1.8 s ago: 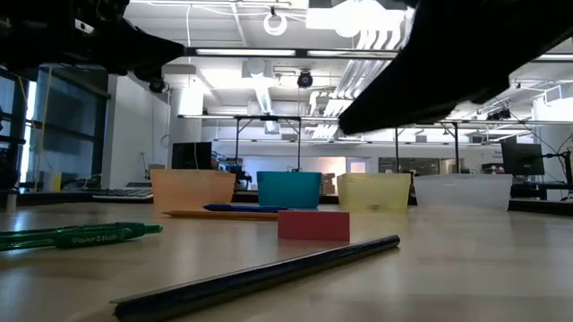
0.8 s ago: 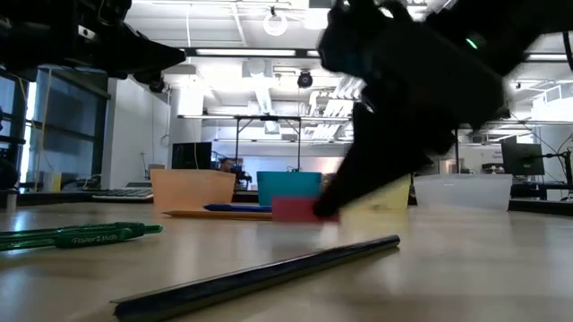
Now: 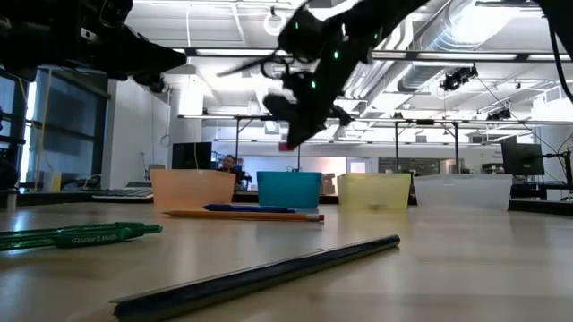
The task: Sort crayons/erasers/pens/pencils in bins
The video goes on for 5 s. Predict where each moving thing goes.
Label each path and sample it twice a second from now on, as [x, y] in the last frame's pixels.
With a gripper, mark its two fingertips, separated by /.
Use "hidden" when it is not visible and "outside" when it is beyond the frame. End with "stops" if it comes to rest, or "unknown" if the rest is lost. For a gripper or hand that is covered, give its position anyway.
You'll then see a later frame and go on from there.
red eraser: [288, 147] [299, 170] hidden hidden hidden hidden hidden hidden hidden hidden hidden
robot's left gripper: [187, 59]/[187, 59] [187, 57]/[187, 56] [187, 57]/[187, 57] [187, 57]/[187, 57] [181, 53]/[181, 53] [157, 62]/[157, 62] [44, 60]/[44, 60] outside outside outside outside
robot's right gripper: [290, 146]/[290, 146] [302, 169]/[303, 169] [300, 177]/[301, 177] [299, 176]/[304, 176] [292, 128]/[292, 129] [334, 114]/[334, 114] [338, 106]/[338, 106] [344, 98]/[344, 98] [350, 88]/[350, 88] stops

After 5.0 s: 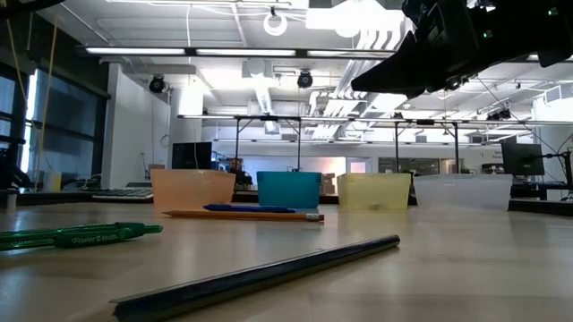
robot's left gripper: outside outside [175, 104]/[175, 104] [210, 118]/[210, 119] [202, 155]/[202, 155] [198, 183]/[198, 183] [201, 170]/[204, 171] [208, 125]/[209, 125] [197, 68]/[197, 68] [192, 77]/[192, 77] [192, 79]/[192, 78]
robot's right gripper: [352, 86]/[352, 86] [352, 86]/[352, 86] [352, 86]/[352, 86] [352, 86]/[352, 86] [350, 81]/[350, 81] [349, 78]/[349, 78] [349, 78]/[349, 78] [352, 86]/[352, 86] [332, 65]/[332, 65] [256, 96]/[257, 97] [280, 194]/[286, 193]

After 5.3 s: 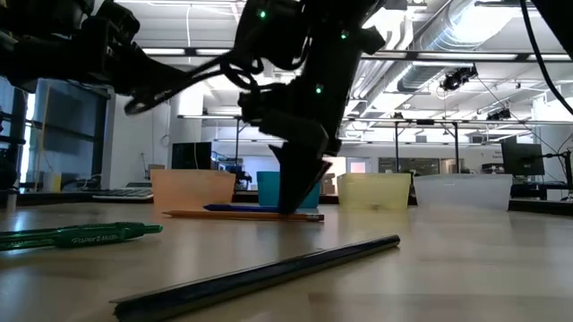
orange pencil: [244, 216] [247, 216] [285, 173] [367, 147] [460, 143] [455, 169] hidden hidden hidden hidden hidden
robot's left gripper: [192, 78]/[192, 78] [192, 77]/[192, 77] [192, 76]/[192, 76] [192, 74]/[192, 74] [192, 73]/[191, 72] [192, 72]/[192, 72] [192, 73]/[192, 72] [192, 73]/[192, 72] [191, 72]/[191, 72] [183, 89]/[183, 89] [146, 100]/[146, 99]
robot's right gripper: [286, 214]/[291, 211] [292, 226]/[293, 225] [324, 178]/[324, 177] [417, 101]/[418, 100] [489, 142]/[489, 142] [476, 172]/[477, 171] [475, 182]/[476, 182] [476, 187]/[480, 183] [450, 147]/[453, 145] [381, 119]/[381, 119] [376, 100]/[376, 100]

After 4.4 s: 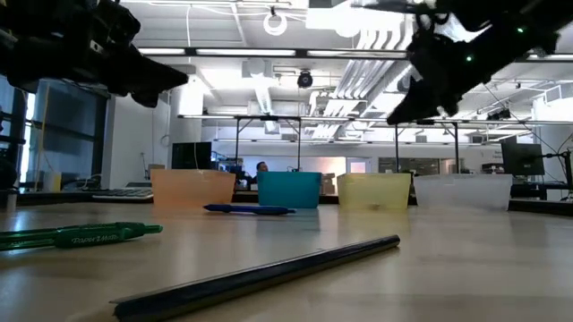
green pen: [58, 237] [58, 237] [58, 237] [58, 237] [55, 236] [46, 229] [75, 176] [162, 64] [207, 20] [222, 8] [223, 8]
robot's left gripper: [187, 78]/[187, 78] [154, 102]/[153, 101] [91, 106]/[89, 104] [62, 136]/[35, 123] [40, 242]/[6, 252] outside [56, 182]/[53, 183] [164, 89]/[163, 88] outside outside outside
robot's right gripper: [387, 123]/[388, 123] [376, 106]/[376, 106] [382, 89]/[382, 89] [391, 84]/[391, 84] [400, 77]/[400, 77] [402, 77]/[402, 77] [405, 87]/[405, 87] [378, 95]/[378, 95] [299, 15]/[299, 25] outside outside

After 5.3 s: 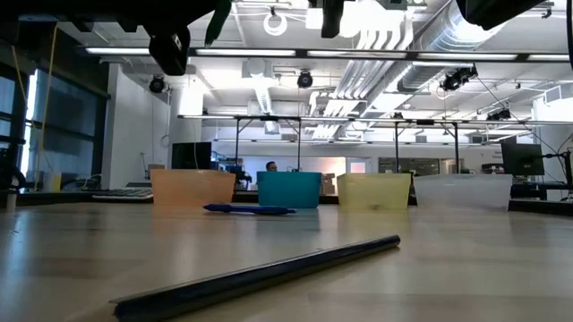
green pen: [224, 9] [260, 28] [295, 46] hidden hidden hidden hidden hidden hidden hidden hidden
robot's left gripper: outside [241, 0]/outside [220, 18]/outside [209, 39]/[208, 36] [207, 29]/[207, 29] [212, 33]/[212, 33] [212, 38]/[212, 38] [209, 49]/[209, 49] [184, 24]/[184, 24] [180, 34]/[180, 34] [179, 37]/[179, 37]
robot's right gripper: outside outside outside [336, 100]/[339, 100] [356, 160]/[358, 159] [366, 176]/[369, 176] [363, 170]/[372, 169] [348, 112]/[349, 113] [368, 82]/[368, 82] [453, 82]/[453, 83] outside

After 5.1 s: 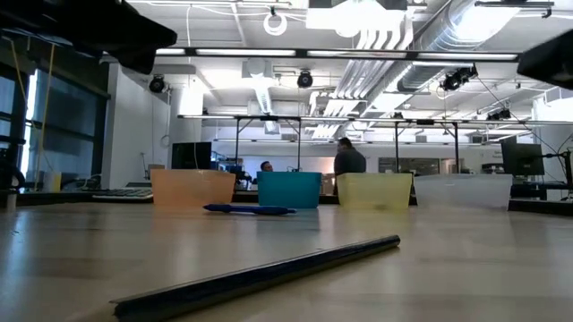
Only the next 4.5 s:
dark pen: hidden hidden hidden [509, 167] hidden hidden hidden hidden [209, 4] [206, 54]
robot's left gripper: [178, 39]/[178, 39] [177, 41]/[177, 41] [184, 47]/[184, 47] [190, 63]/[190, 63] outside outside outside outside outside [214, 35]/[214, 35]
robot's right gripper: outside outside outside [571, 192]/[567, 192] outside outside outside outside [224, 4]/[237, 20] [270, 64]/[276, 66]

